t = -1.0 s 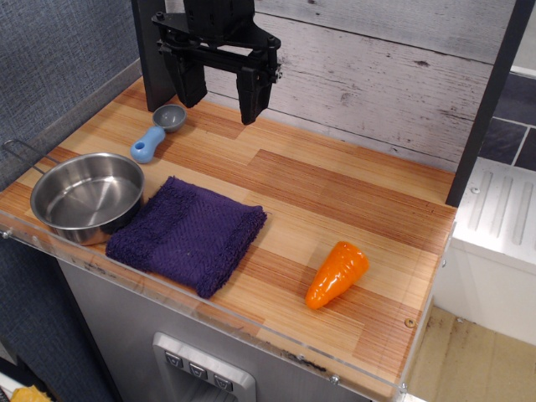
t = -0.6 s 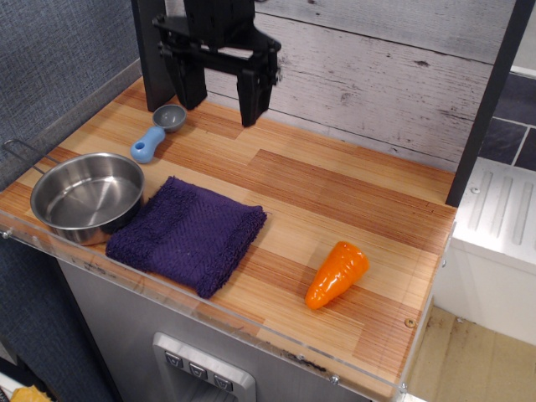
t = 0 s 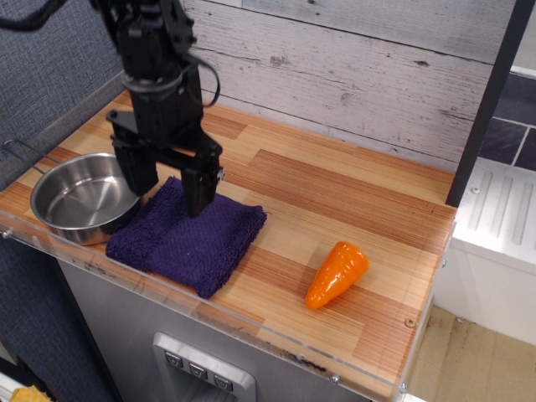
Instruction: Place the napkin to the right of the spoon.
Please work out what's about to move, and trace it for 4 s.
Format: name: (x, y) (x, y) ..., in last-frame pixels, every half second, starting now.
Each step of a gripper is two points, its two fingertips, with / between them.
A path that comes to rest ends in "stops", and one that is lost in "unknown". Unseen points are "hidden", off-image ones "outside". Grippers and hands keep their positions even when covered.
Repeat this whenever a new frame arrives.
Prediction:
purple napkin: (188, 235) (188, 236) (196, 228) (226, 206) (264, 182) (295, 163) stops
black robot gripper: (142, 193)/(194, 215) (152, 222)/(201, 246) (171, 223)/(217, 249) (204, 195)/(249, 221) (247, 162)/(292, 185) (280, 126)/(327, 146) (275, 76)/(329, 91) (236, 89)/(297, 103) (220, 106)/(281, 126)

